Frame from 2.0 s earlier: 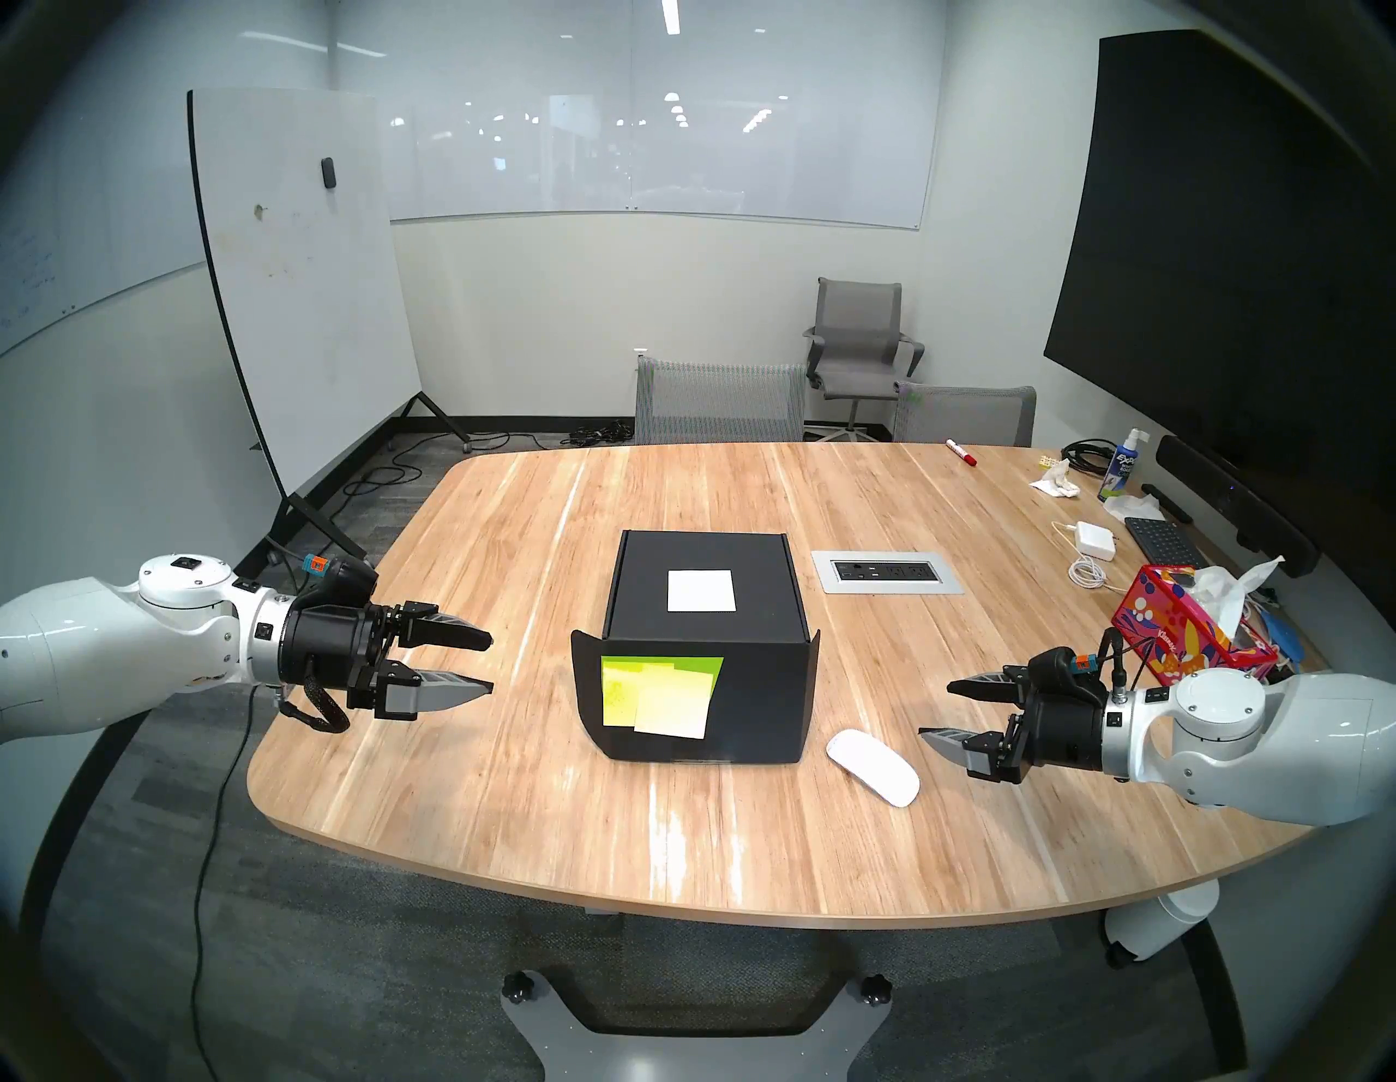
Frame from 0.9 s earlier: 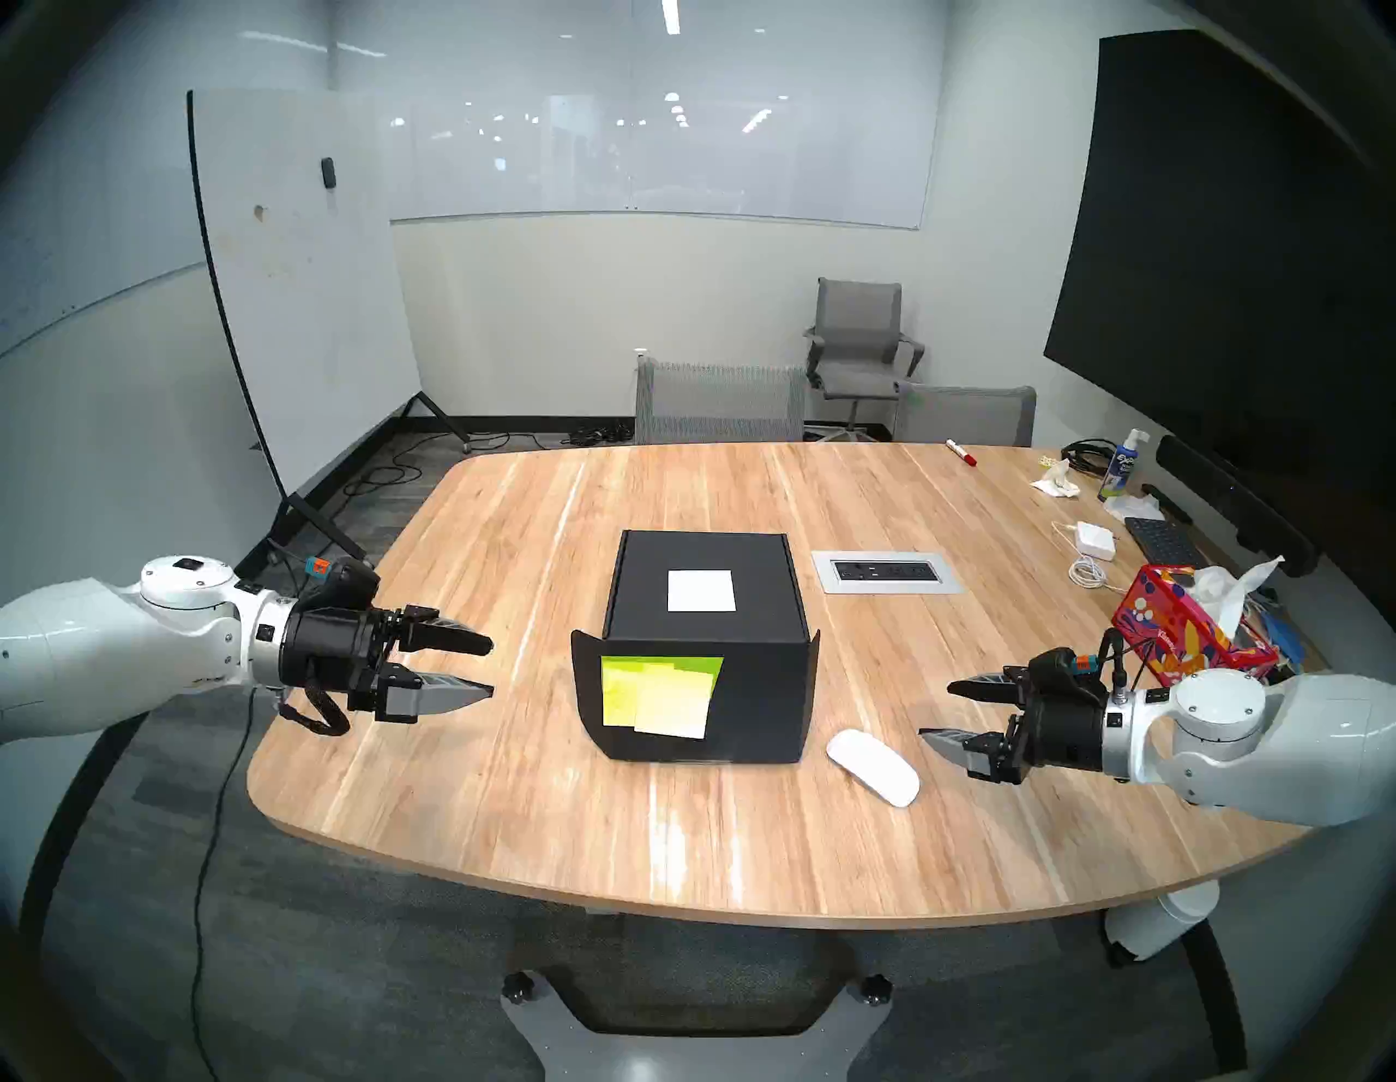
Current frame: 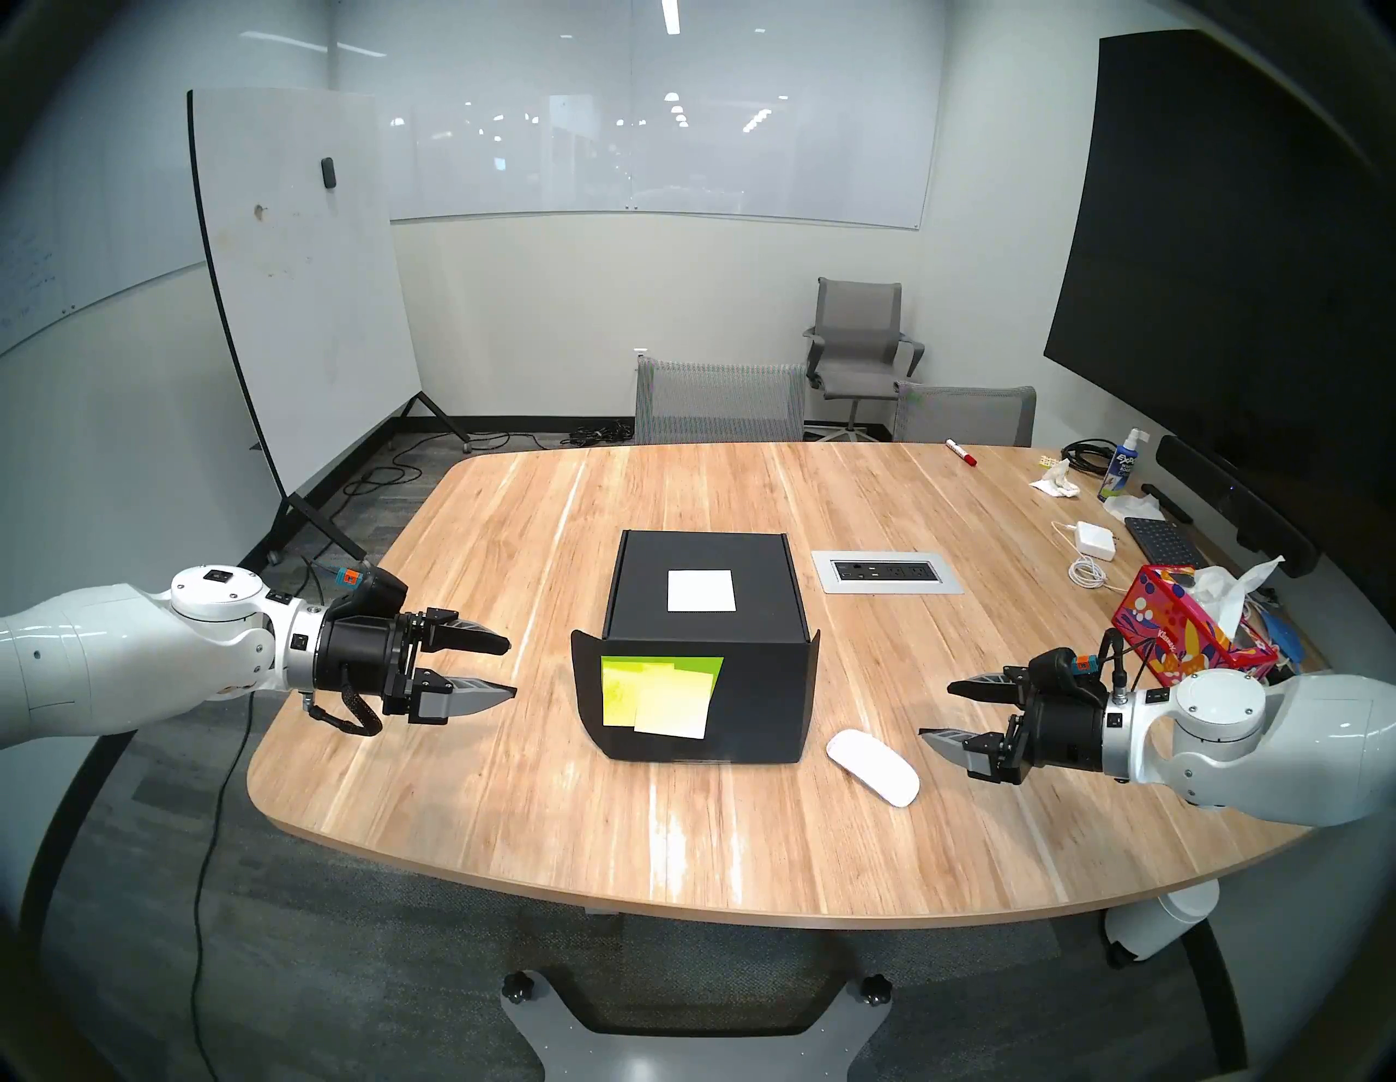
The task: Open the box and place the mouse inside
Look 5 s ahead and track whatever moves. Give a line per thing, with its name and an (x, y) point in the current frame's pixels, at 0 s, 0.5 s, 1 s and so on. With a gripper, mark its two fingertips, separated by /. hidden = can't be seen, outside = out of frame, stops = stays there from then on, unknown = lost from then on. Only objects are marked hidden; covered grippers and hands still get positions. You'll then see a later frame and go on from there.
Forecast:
robot's left gripper: (511, 645)/(516, 687) (519, 649)/(524, 693) (538, 648)/(546, 691) (549, 645)/(562, 686) (555, 644)/(572, 682) (561, 645)/(576, 682) (563, 647)/(576, 685) (577, 650)/(591, 688) (585, 659)/(599, 697) (580, 684)/(582, 690) (573, 691)/(573, 693)

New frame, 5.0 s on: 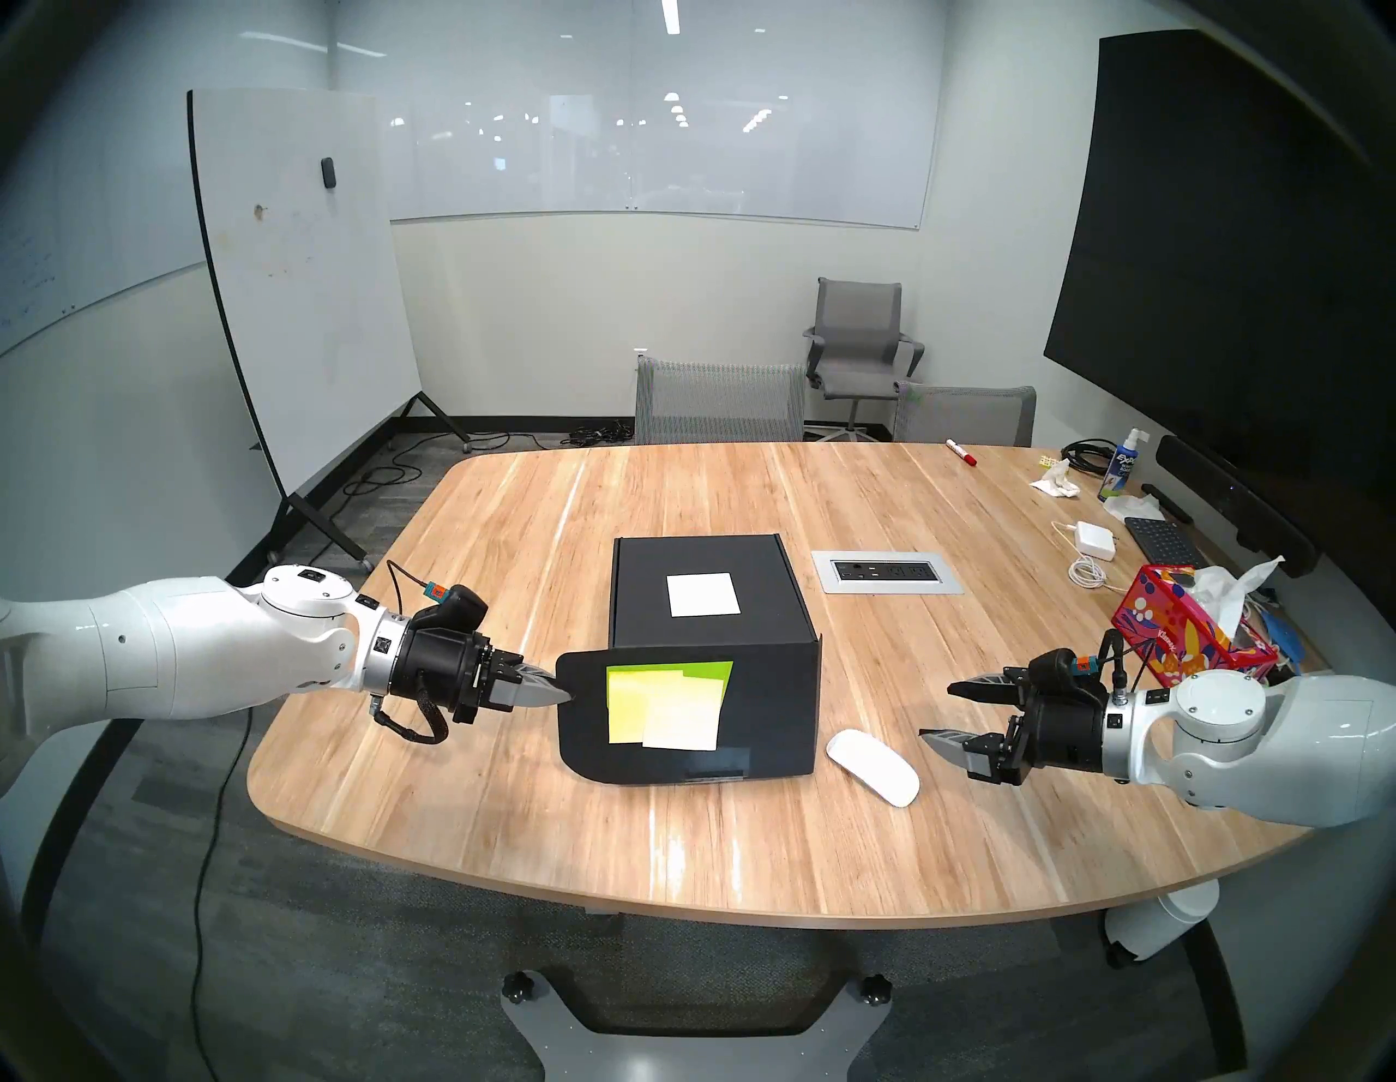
black cardboard box with sticky notes: (698, 661) (683, 676) (674, 683) (676, 681) (683, 666) (692, 648) (696, 632) stops
robot's left gripper: (573, 691)/(573, 693) (555, 697)/(555, 698) (540, 697)/(540, 698) (536, 690)/(536, 692) (545, 661)/(545, 662) (556, 613)/(556, 613) (561, 578)/(561, 578) (565, 561)/(566, 561) (568, 569)/(569, 568) (555, 569)/(555, 569) (550, 562)/(550, 561)

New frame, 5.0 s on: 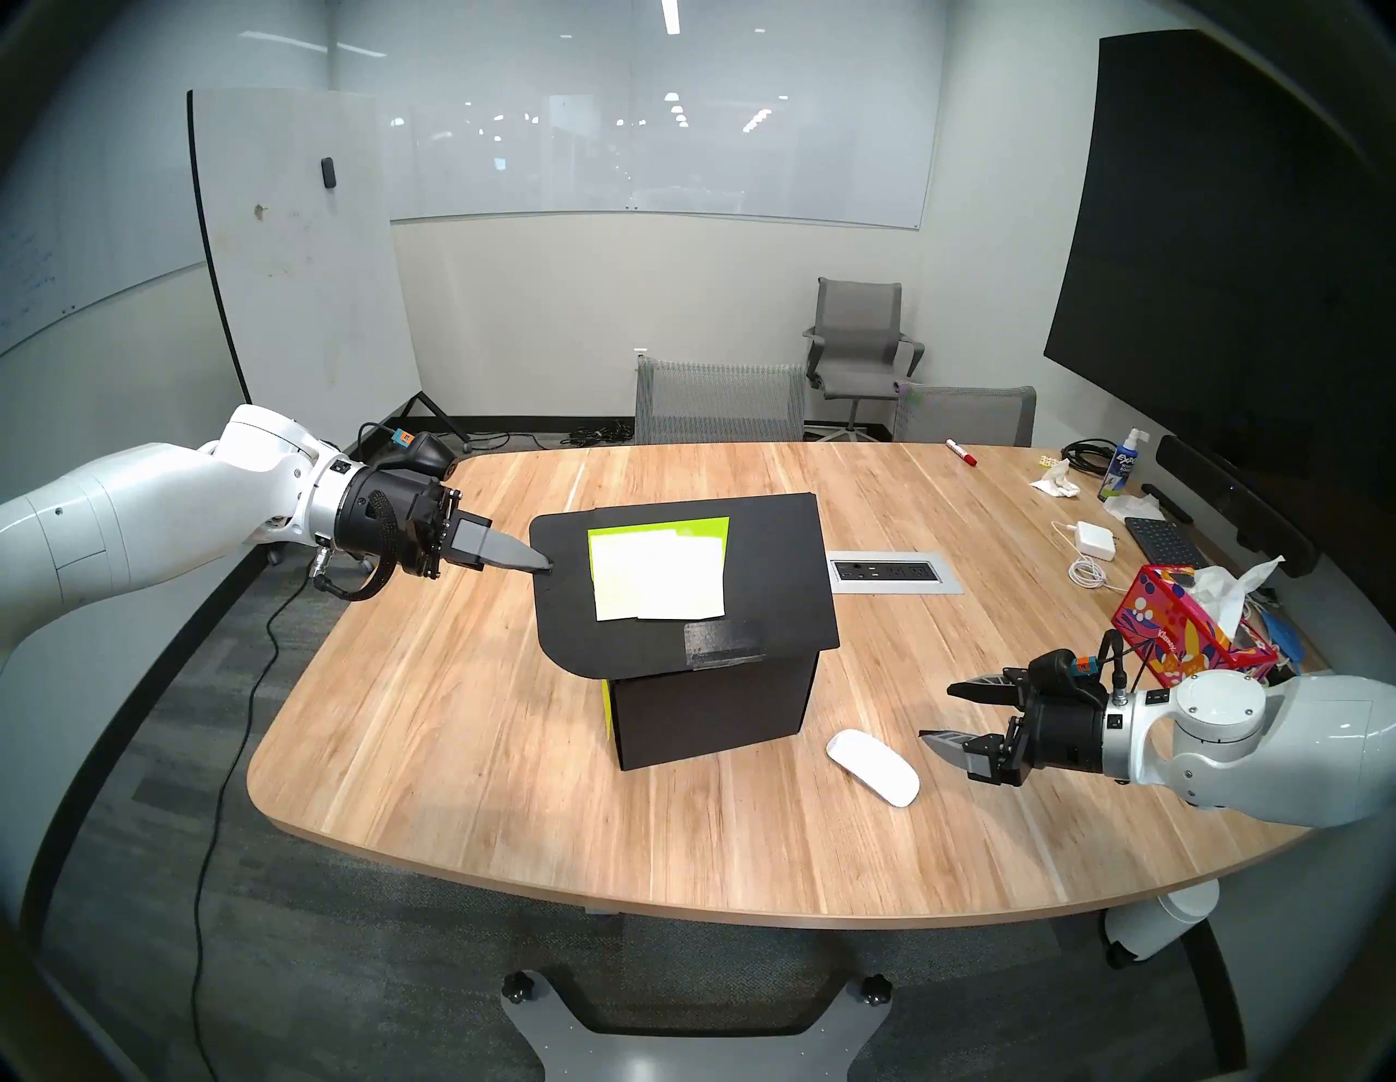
black cardboard box with sticky notes: (689, 624) (689, 625) (689, 627) (689, 628) (687, 628) (683, 628) (677, 629) (671, 631) stops
robot's left gripper: (550, 562)/(550, 562) (552, 568)/(552, 568) (550, 570)/(551, 570) (549, 571)/(549, 571) (546, 570)/(547, 570) (542, 569)/(543, 568) (537, 570)/(537, 569) (527, 569)/(527, 569) (521, 568)/(521, 567) stops
robot's right gripper: (946, 694)/(920, 735) (943, 706)/(925, 751) (949, 675)/(937, 723) (939, 641)/(931, 685) (898, 642)/(896, 662) (870, 648)/(870, 656) (858, 632)/(864, 670) (855, 620)/(865, 662) (841, 615)/(853, 657) (826, 614)/(840, 655) (819, 614)/(834, 655)

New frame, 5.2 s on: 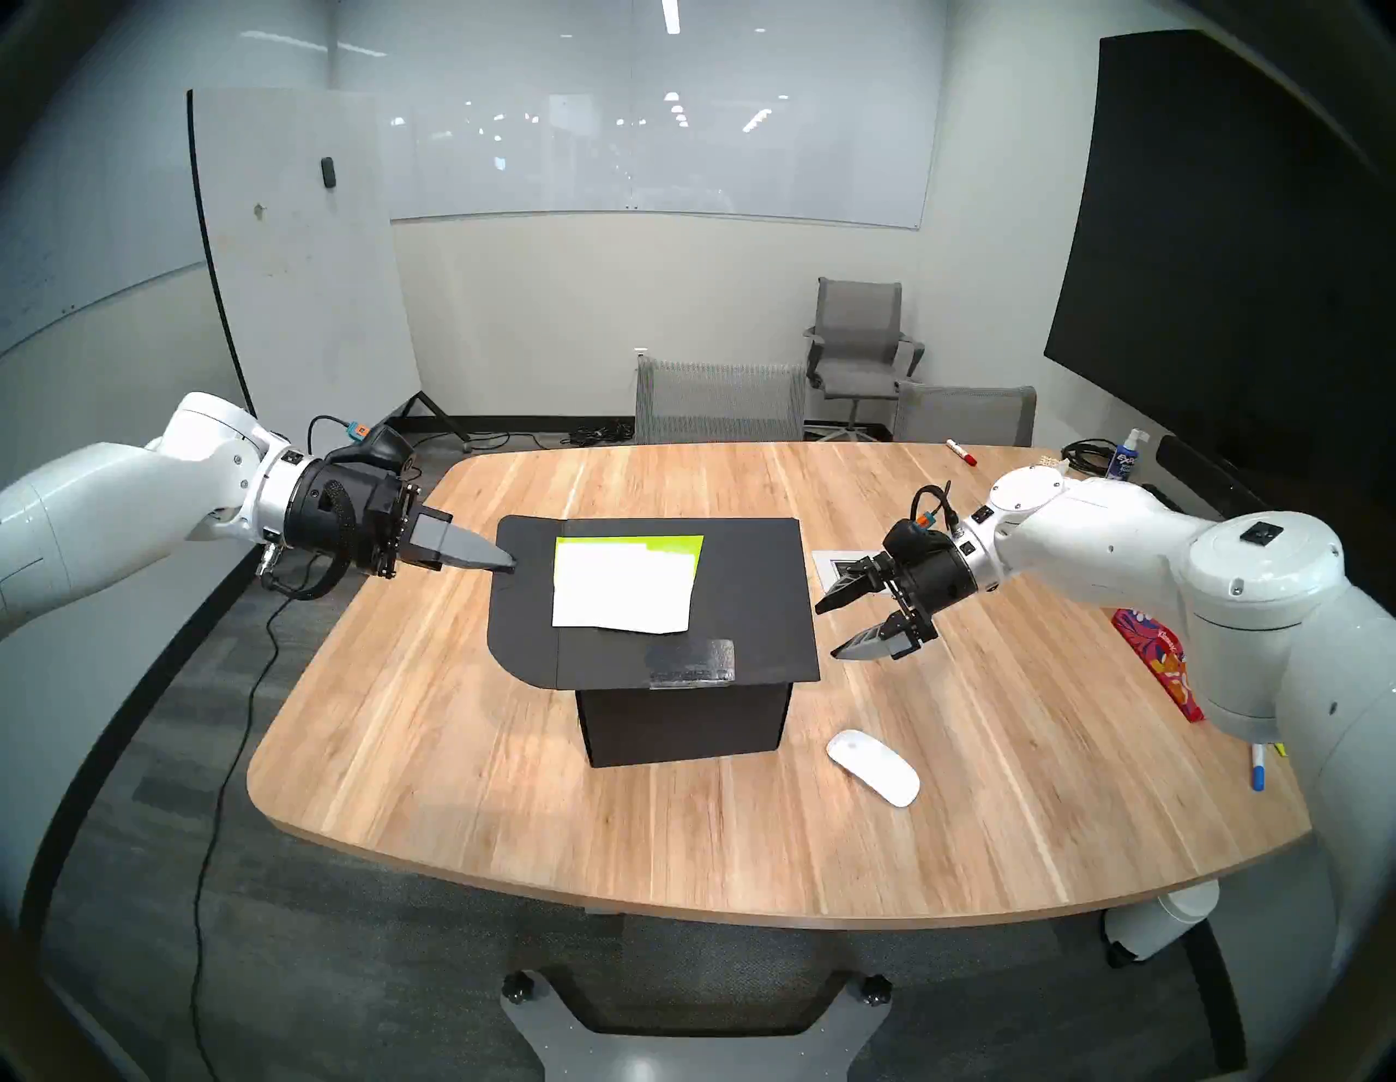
robot's right gripper: (818, 613)/(834, 654) (816, 610)/(830, 650) (815, 607)/(827, 648) (814, 607)/(826, 647) (813, 607)/(825, 648) (813, 607)/(825, 648) (813, 607)/(825, 648) (813, 608)/(825, 648) (809, 603)/(822, 645) (801, 600)/(813, 642) (788, 602)/(799, 646)

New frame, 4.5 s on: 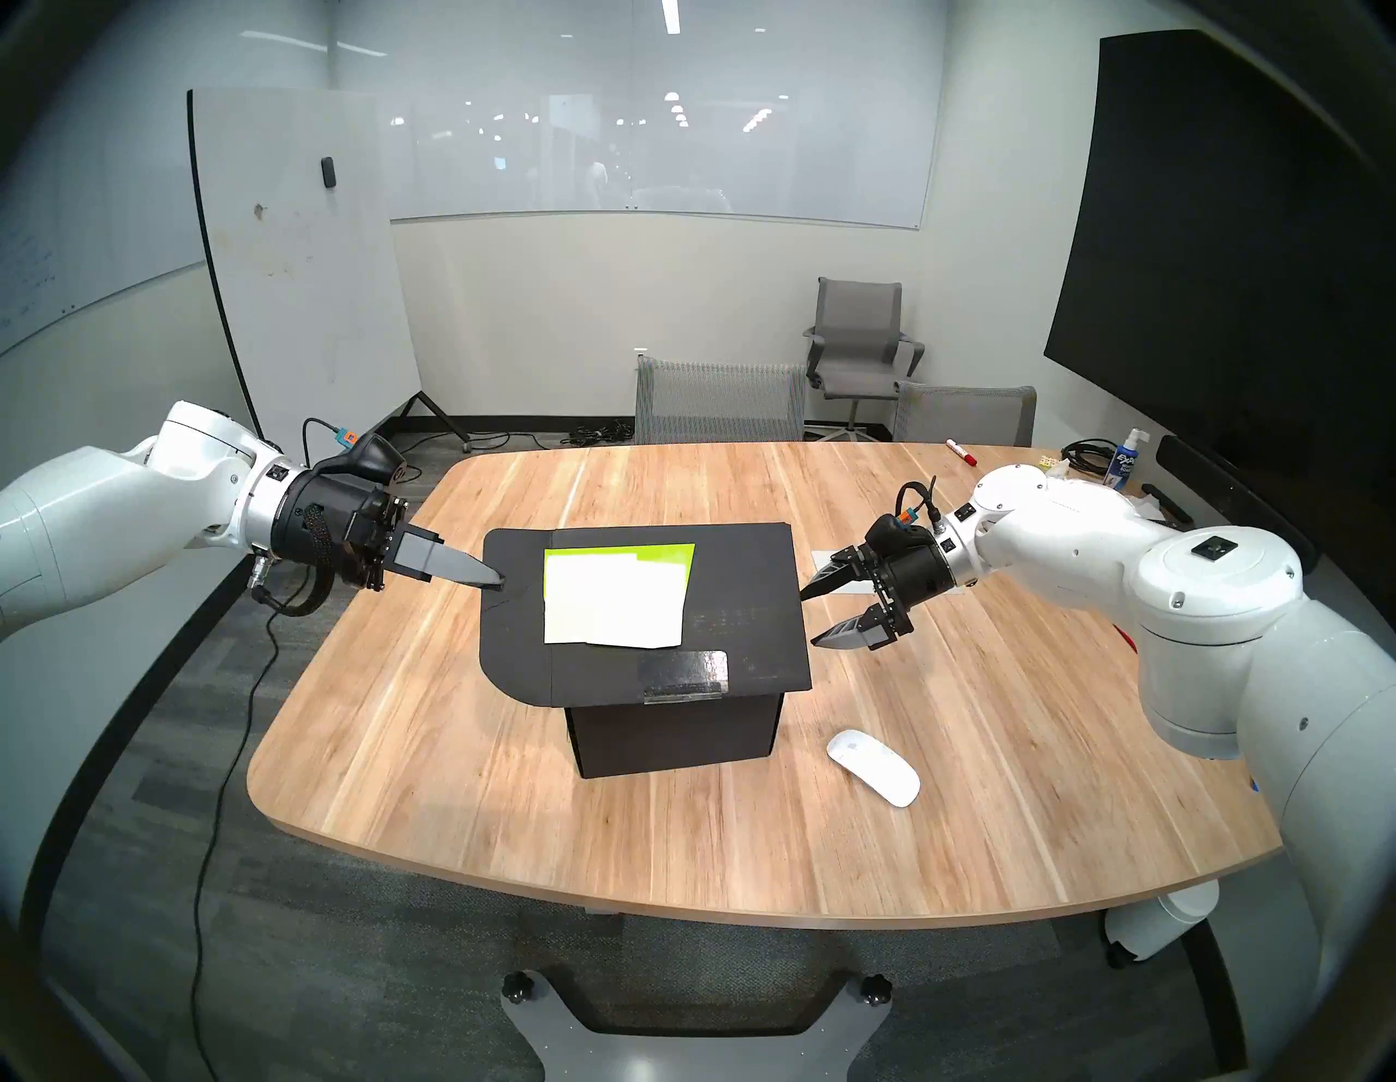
black cardboard box with sticky notes: (650, 641) (650, 641) (650, 641) (650, 639) (650, 639) (650, 639) (650, 639) (650, 639) (651, 636) (656, 630) (667, 613)
robot's left gripper: (501, 577)/(501, 577) (502, 578)/(502, 577) (502, 578)/(502, 578) (502, 578)/(502, 578) (501, 578)/(501, 578) (501, 578)/(501, 578) (501, 578)/(501, 578) (501, 578)/(501, 578) (503, 579)/(503, 579) (511, 564)/(512, 563) (525, 504)/(526, 503)
robot's right gripper: (801, 600)/(813, 642) (788, 602)/(799, 646) (771, 602)/(782, 646) (756, 599)/(767, 645) stops

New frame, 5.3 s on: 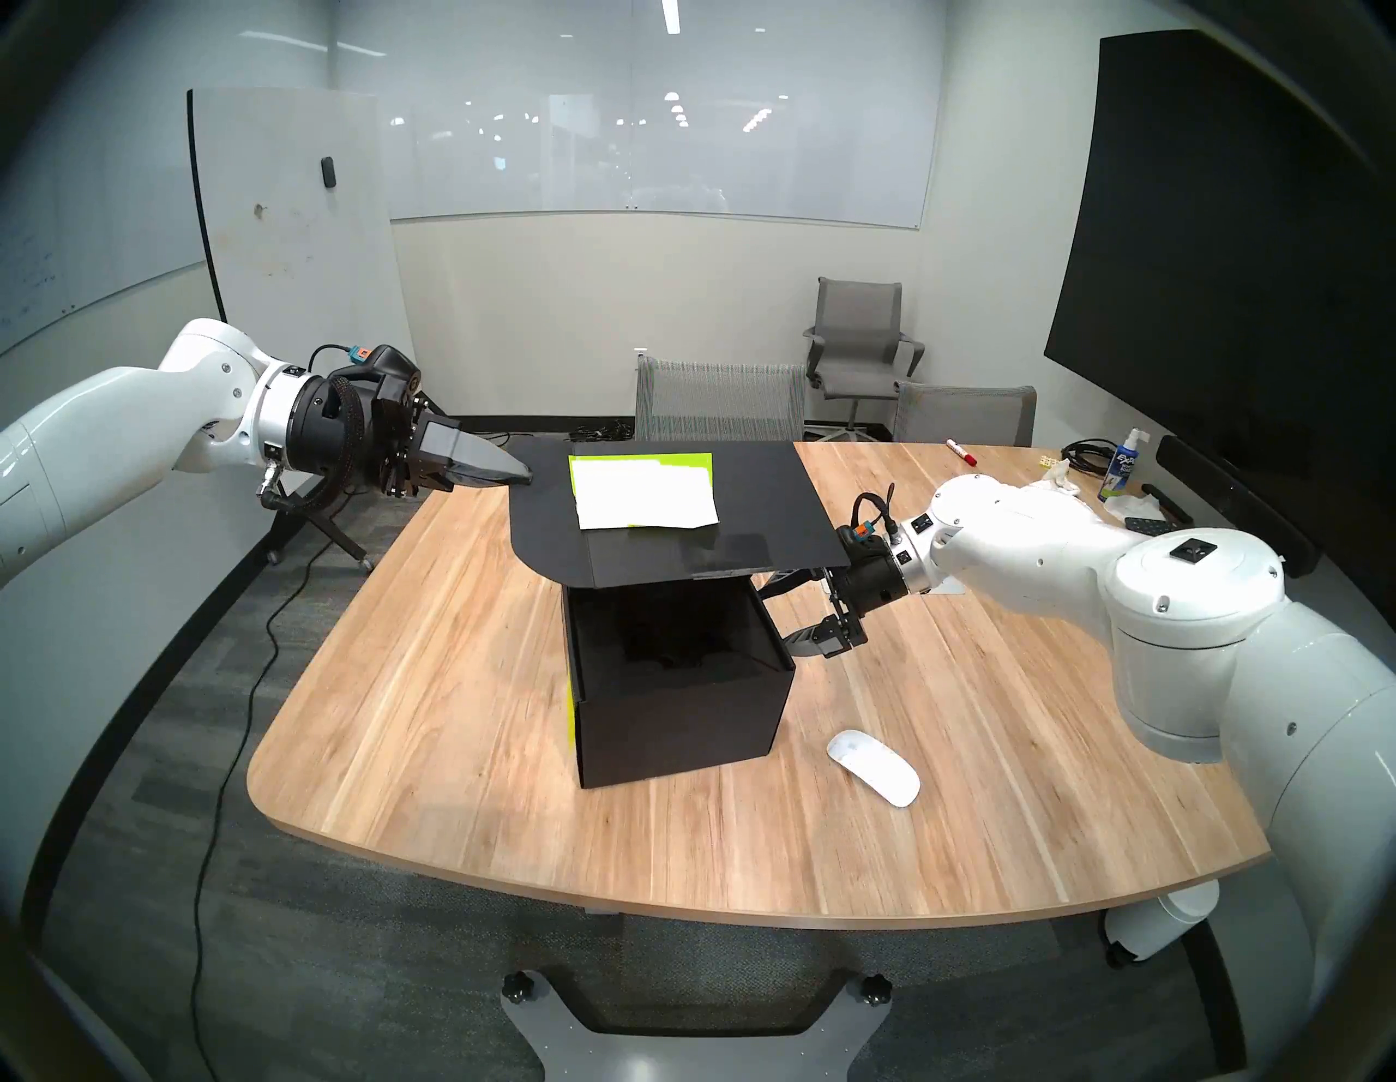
black cardboard box with sticky notes: (676, 600) (678, 585) (677, 574) (673, 570) (664, 568) (654, 565) stops
robot's left gripper: (528, 474)/(529, 472) (539, 438)/(539, 436) (545, 430)/(545, 428) (542, 418)/(543, 416) (534, 396)/(534, 393) (522, 392)/(522, 390) (527, 394)/(527, 392) (534, 390)/(534, 388) (543, 381)/(544, 379) (551, 385)/(552, 383) (559, 389)/(562, 385)

